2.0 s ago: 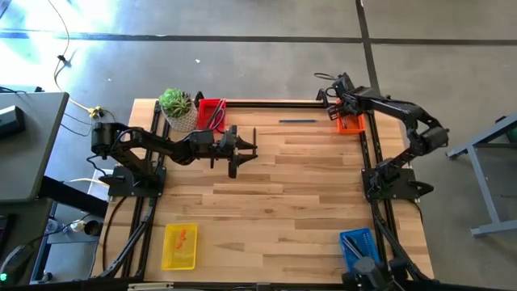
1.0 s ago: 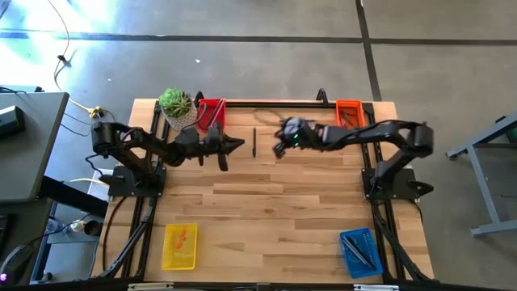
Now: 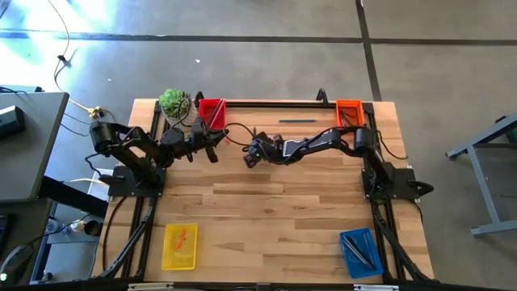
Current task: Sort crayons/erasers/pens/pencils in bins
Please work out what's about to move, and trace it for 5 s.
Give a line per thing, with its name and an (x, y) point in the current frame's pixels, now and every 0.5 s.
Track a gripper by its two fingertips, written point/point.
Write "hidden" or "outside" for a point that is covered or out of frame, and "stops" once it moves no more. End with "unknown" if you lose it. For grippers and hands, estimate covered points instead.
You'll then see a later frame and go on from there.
black pen: (254, 142) hidden hidden hidden hidden hidden (344, 230) hidden hidden hidden hidden
robot's left gripper: (229, 131)/(229, 131) (229, 131)/(229, 131) (230, 132)/(230, 132) (230, 133)/(230, 133) (232, 129)/(232, 129) (234, 129)/(234, 129) (236, 130)/(236, 130) (240, 131)/(240, 131) stops
robot's right gripper: (253, 151)/(260, 146) (262, 152)/(263, 151) (272, 149)/(273, 148) (285, 154)/(287, 153) (314, 170)/(315, 168) (338, 213)/(339, 212) (357, 250)/(358, 249) (371, 264)/(373, 263) (364, 260)/(366, 259) (363, 261)/(366, 259) (349, 255)/(351, 252)

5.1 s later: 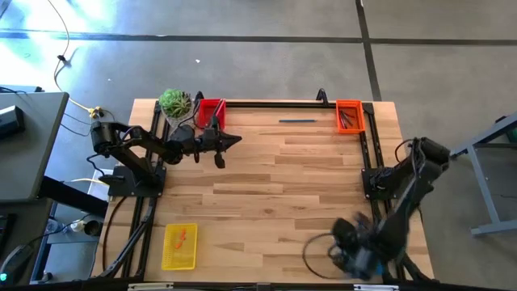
blue pencil: (298, 121) (298, 121) (298, 121) (298, 121) (298, 121) (298, 121) (297, 123) (291, 132) (277, 148) hidden hidden
robot's left gripper: (242, 138)/(242, 138) (245, 153)/(245, 153) (245, 157)/(245, 157) (244, 158)/(244, 158) (244, 159)/(244, 159) (245, 157)/(245, 157) (245, 157)/(245, 157) (243, 149)/(243, 149) (236, 147)/(236, 147) stops
robot's right gripper: (337, 242)/(338, 242) (289, 198)/(289, 198) (295, 141)/(295, 141) (298, 122)/(298, 117) (299, 124)/(300, 118) (299, 124)/(300, 121) (299, 125)/(299, 125) (297, 132)/(297, 132) (280, 152)/(280, 152) (250, 166)/(250, 166) (247, 170)/(246, 169)

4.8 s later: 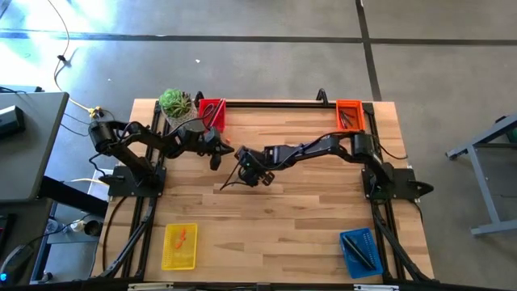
blue pencil: hidden hidden (242, 170) (242, 170) (242, 170) (243, 169) (243, 165) (235, 145) (229, 133) stops
robot's left gripper: (234, 150)/(234, 150) (235, 152)/(235, 152) (240, 157)/(240, 157) (242, 170)/(242, 170) (242, 167)/(244, 171) (241, 167)/(243, 171) (241, 169)/(241, 170) (238, 142)/(238, 142) (240, 133)/(240, 133) (224, 146)/(225, 149) (219, 138)/(222, 140)
robot's right gripper: (246, 169)/(245, 168) (248, 170)/(245, 167) (263, 164)/(262, 161) (284, 137)/(284, 137) (295, 132)/(295, 132) (294, 135)/(294, 135) (294, 136)/(294, 136) stops

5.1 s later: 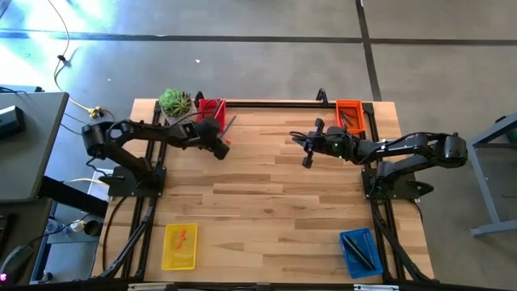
blue pencil: (225, 130) (225, 130) (231, 141) (229, 138) (227, 132) (227, 132) (227, 132) (232, 140) (233, 155) (231, 171) (231, 171)
small orange eraser: (228, 141) (229, 141) (233, 147) (235, 149) (235, 149) (235, 149) (235, 149) (236, 149) (236, 156) (238, 171) (238, 171)
robot's left gripper: (218, 140)/(222, 143) (219, 142)/(222, 145) (220, 155)/(220, 155) (219, 147)/(219, 147) (222, 139)/(222, 139) (215, 140)/(217, 143) (213, 138)/(216, 141) (219, 149)/(220, 150) (220, 162)/(220, 162) (216, 178)/(216, 178) (229, 167)/(231, 172)

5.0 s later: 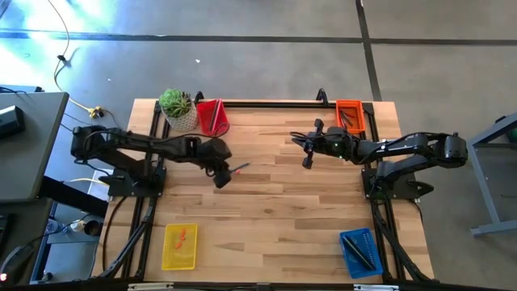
blue pencil: (231, 171) (231, 171) (231, 171) (231, 171) (229, 167) hidden (220, 138) stops
robot's left gripper: (229, 167)/(231, 172) (232, 170)/(234, 175) (230, 170)/(231, 173) (229, 170)/(229, 170) (230, 163)/(230, 163) (229, 149)/(230, 151) (238, 132)/(239, 137) (239, 132)/(240, 136) (237, 131)/(238, 135) (237, 135)/(237, 136) (240, 133)/(240, 133)

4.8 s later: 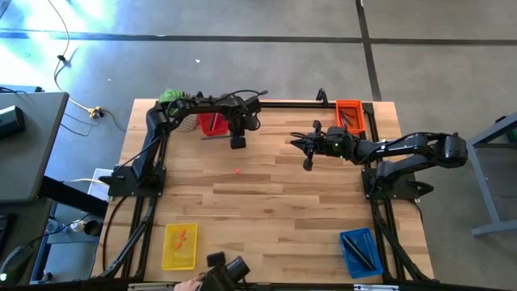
blue pencil: (220, 137) (225, 133) (234, 136) (229, 128) (218, 116) (215, 116) (215, 116) (214, 116) hidden hidden (213, 116)
robot's left gripper: (237, 136)/(237, 136) (244, 129)/(244, 129) (249, 128)/(249, 128) (244, 121)/(244, 121) (230, 102)/(230, 102) (223, 97)/(223, 97) (223, 101)/(223, 101) (218, 96)/(220, 99) (242, 120)/(242, 120) (247, 160)/(247, 160) (239, 167)/(241, 171)

